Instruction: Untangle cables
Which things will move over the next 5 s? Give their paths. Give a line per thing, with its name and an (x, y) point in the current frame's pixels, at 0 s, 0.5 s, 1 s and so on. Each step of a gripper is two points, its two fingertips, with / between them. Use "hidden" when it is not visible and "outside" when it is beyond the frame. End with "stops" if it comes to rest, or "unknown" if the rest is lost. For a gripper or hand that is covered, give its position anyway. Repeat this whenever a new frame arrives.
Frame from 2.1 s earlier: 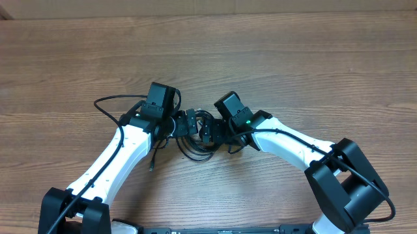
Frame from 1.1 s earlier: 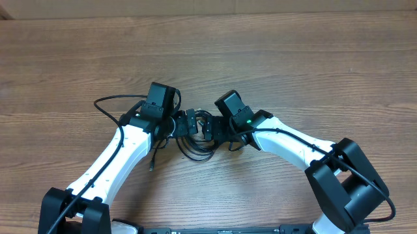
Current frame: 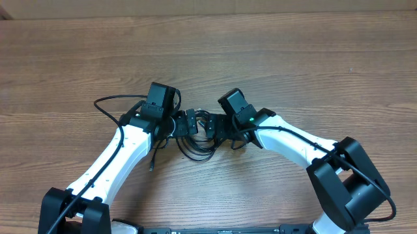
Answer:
robot's right gripper: (209, 127)/(233, 130) (217, 130)/(225, 131) (214, 134)/(223, 135) (213, 136)/(222, 137) (212, 136)/(222, 137) (214, 136)/(220, 136) (216, 135)/(218, 136) stops

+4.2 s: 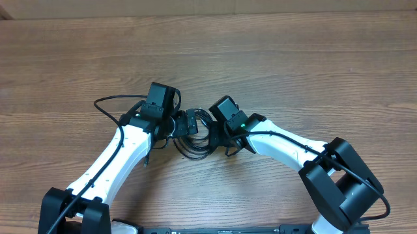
robot's left gripper: (166, 130)/(195, 123) (166, 130)/(195, 123) (166, 130)/(195, 123) (166, 130)/(195, 123) (166, 130)/(195, 123) (166, 130)/(195, 123) (164, 131)/(193, 124) (168, 123)/(186, 118) (177, 128)/(191, 125) (183, 127)/(187, 126) (184, 126)/(187, 126)

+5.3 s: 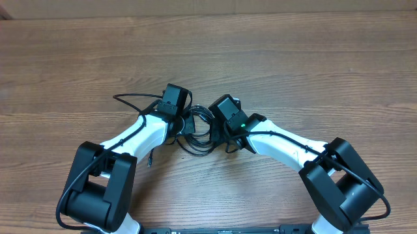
tangled black cables: (194, 133) (194, 133) (183, 130) (186, 130) (189, 131) (189, 132) (188, 131) (186, 131) (186, 131) (185, 130) (184, 127)
robot's left gripper: (184, 126)/(186, 126) (183, 125)/(183, 125) (170, 126)/(170, 126) (183, 124)/(183, 124) (183, 125)/(184, 125) (182, 126)/(183, 126) (178, 127)/(179, 126) (173, 127)/(175, 127) (173, 127)/(175, 126) (173, 124)/(174, 123) (175, 123)/(176, 122)
robot's right gripper: (218, 131)/(219, 131) (219, 132)/(219, 132) (220, 133)/(220, 133) (209, 128)/(217, 129) (210, 130)/(218, 131) (212, 132)/(221, 132) (213, 133)/(223, 134) (212, 133)/(223, 134) (212, 133)/(223, 134) (201, 122)/(220, 121) (208, 134)/(225, 133)

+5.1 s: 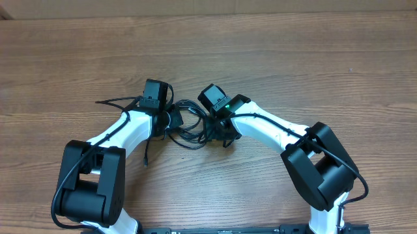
tangled black cables: (184, 127) (184, 127) (184, 127) (185, 127) (185, 126) (187, 126) (190, 127) stops
robot's right gripper: (210, 135)/(226, 134) (210, 127)/(227, 126) (214, 129)/(231, 127) (215, 125)/(233, 121) (212, 126)/(228, 122) (223, 129)/(239, 126) (243, 128)/(264, 128) (222, 128)/(243, 124) (223, 121)/(244, 117) (248, 131)/(271, 132) (235, 146)/(260, 149)

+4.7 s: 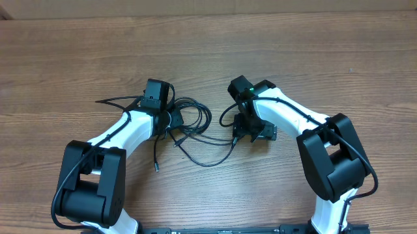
robot's left gripper: (171, 123)/(176, 121) (170, 123)/(176, 121) (169, 125)/(176, 122) (169, 125)/(177, 122) (169, 125)/(176, 122) (173, 124)/(173, 124) (179, 123)/(185, 122) (180, 128)/(189, 125) (191, 130)/(194, 129) (195, 114)/(196, 113) (187, 121)/(191, 120)
robot's right gripper: (242, 137)/(266, 139) (228, 151)/(257, 156) (222, 158)/(251, 163) stops

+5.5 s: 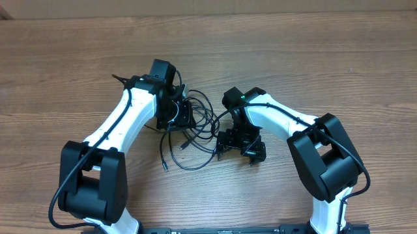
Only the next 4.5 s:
tangled black cables: (195, 129) (196, 129) (197, 129) (198, 129) (199, 129) (200, 127) (202, 126) (205, 126) (208, 126) (209, 126)
robot's left gripper: (187, 127)/(195, 126) (185, 130)/(193, 128) (160, 138)/(180, 135) (172, 137)/(188, 133) (192, 127)/(195, 126) (208, 106)/(215, 105) (219, 98)/(228, 98) (230, 108)/(238, 109) (226, 112)/(236, 112) (218, 130)/(222, 130)
robot's right gripper: (221, 158)/(250, 163) (232, 154)/(262, 160) (254, 135)/(282, 144) (283, 118)/(309, 132) (288, 113)/(312, 130) (283, 97)/(306, 115) stops

